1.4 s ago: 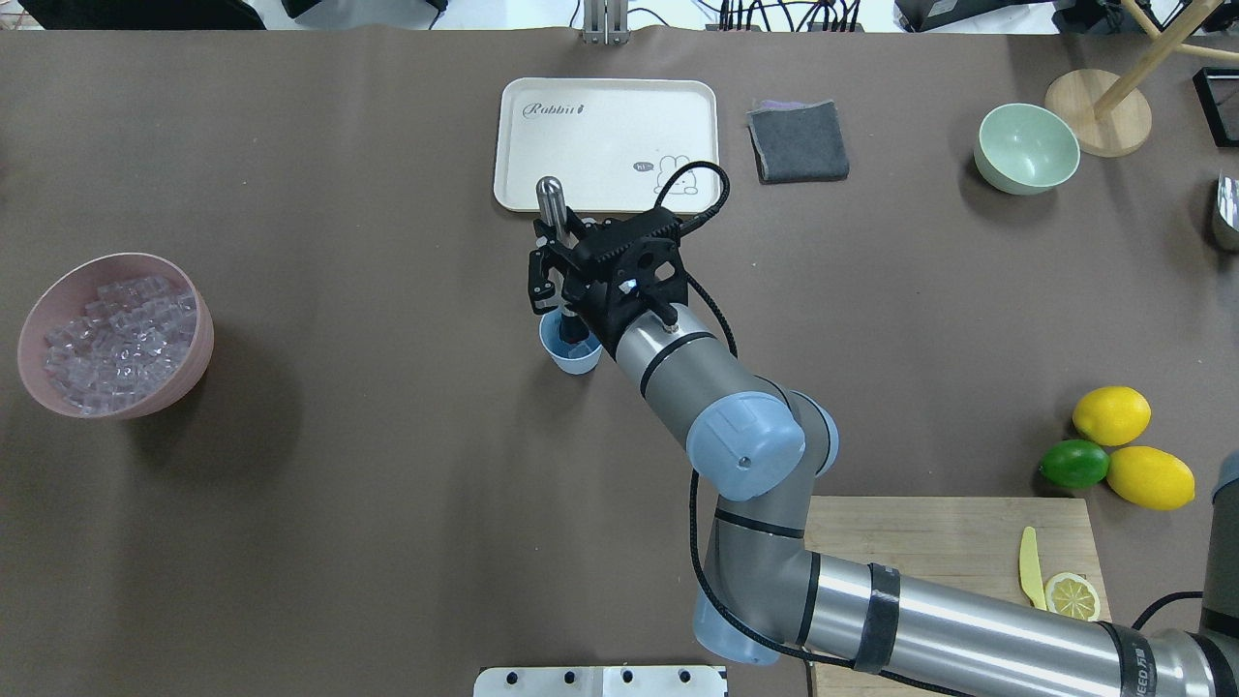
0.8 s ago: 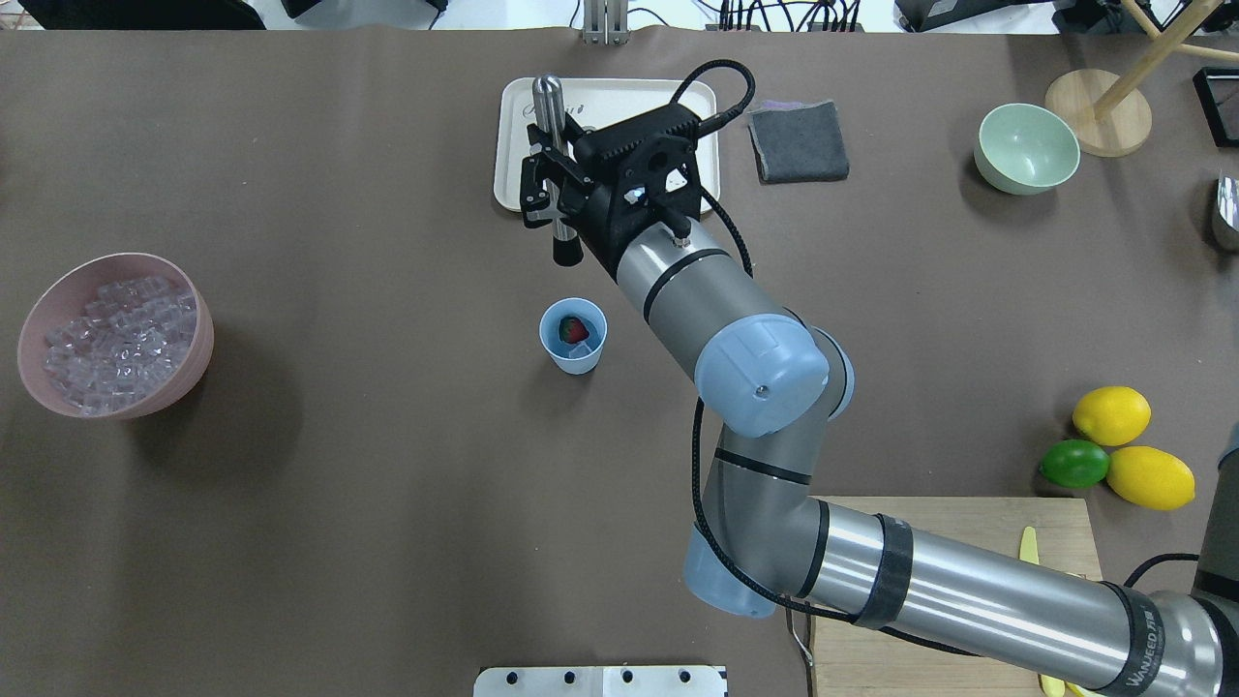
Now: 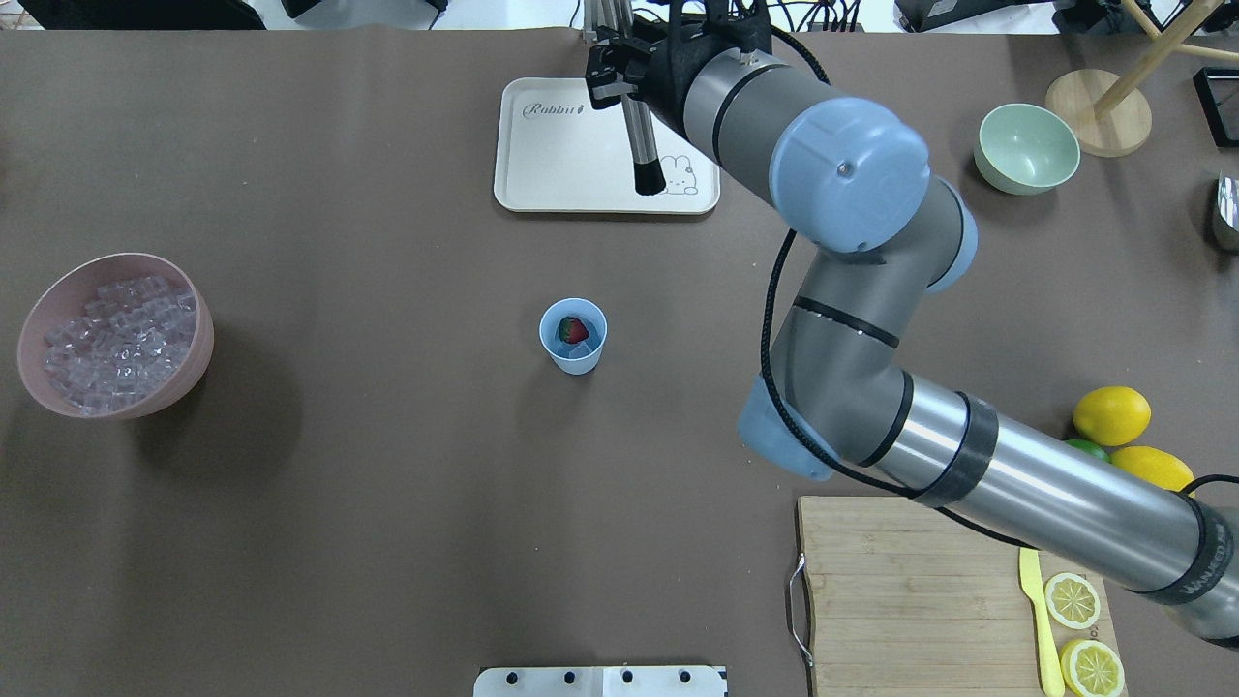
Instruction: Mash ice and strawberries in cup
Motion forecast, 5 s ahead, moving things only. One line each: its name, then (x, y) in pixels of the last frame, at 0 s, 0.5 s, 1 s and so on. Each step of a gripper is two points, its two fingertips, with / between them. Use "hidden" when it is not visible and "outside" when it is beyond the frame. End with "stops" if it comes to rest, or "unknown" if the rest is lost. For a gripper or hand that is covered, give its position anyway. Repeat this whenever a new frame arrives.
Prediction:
steel muddler with black tip: (633, 101) (753, 117) (885, 140) (941, 206) (997, 272) (1032, 313) (1019, 296) (1010, 284) (1007, 287) (998, 294) (993, 296)
robot's right gripper: (601, 43)/(627, 34) (725, 63)/(747, 58) (846, 106)/(868, 107) (923, 234)/(944, 235) (976, 297)/(996, 296) (974, 287)/(993, 286) (969, 266)/(989, 265) (959, 259)/(979, 258) (957, 262)/(976, 262) (944, 263)/(994, 262) (943, 227)/(1008, 230)

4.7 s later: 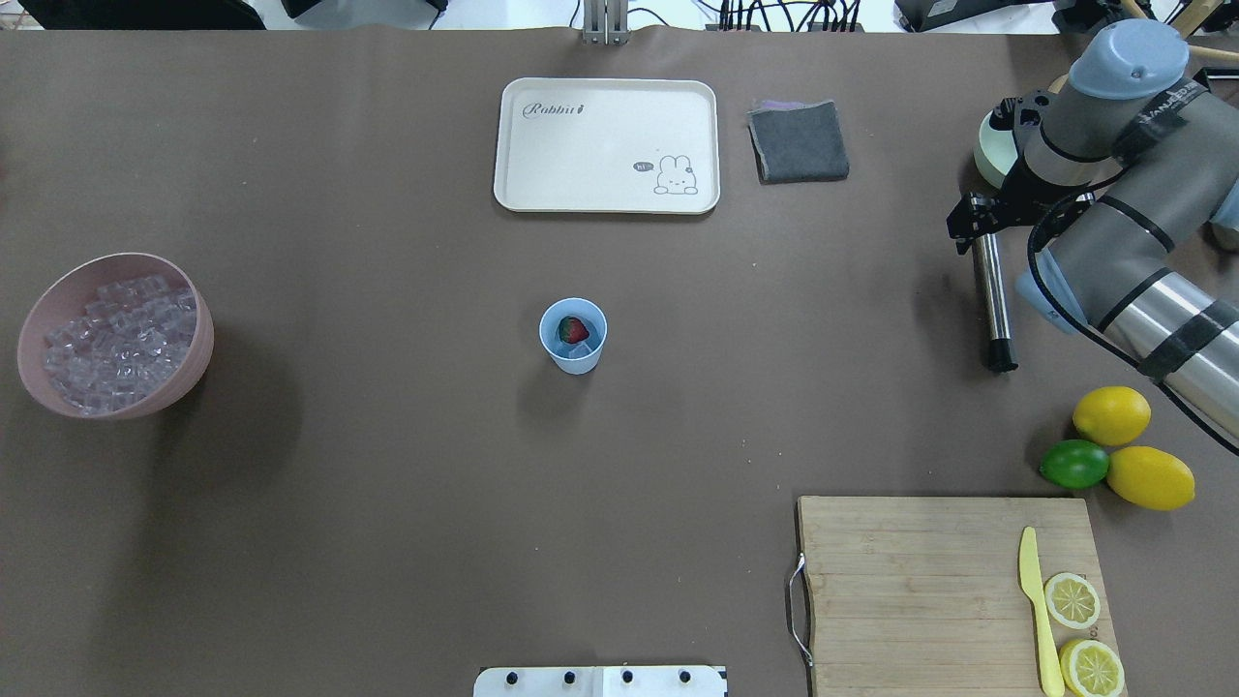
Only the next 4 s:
robot's right gripper: (937, 259)/(998, 258) (981, 194)/(1046, 198) (1200, 170)/outside outside outside outside outside outside outside

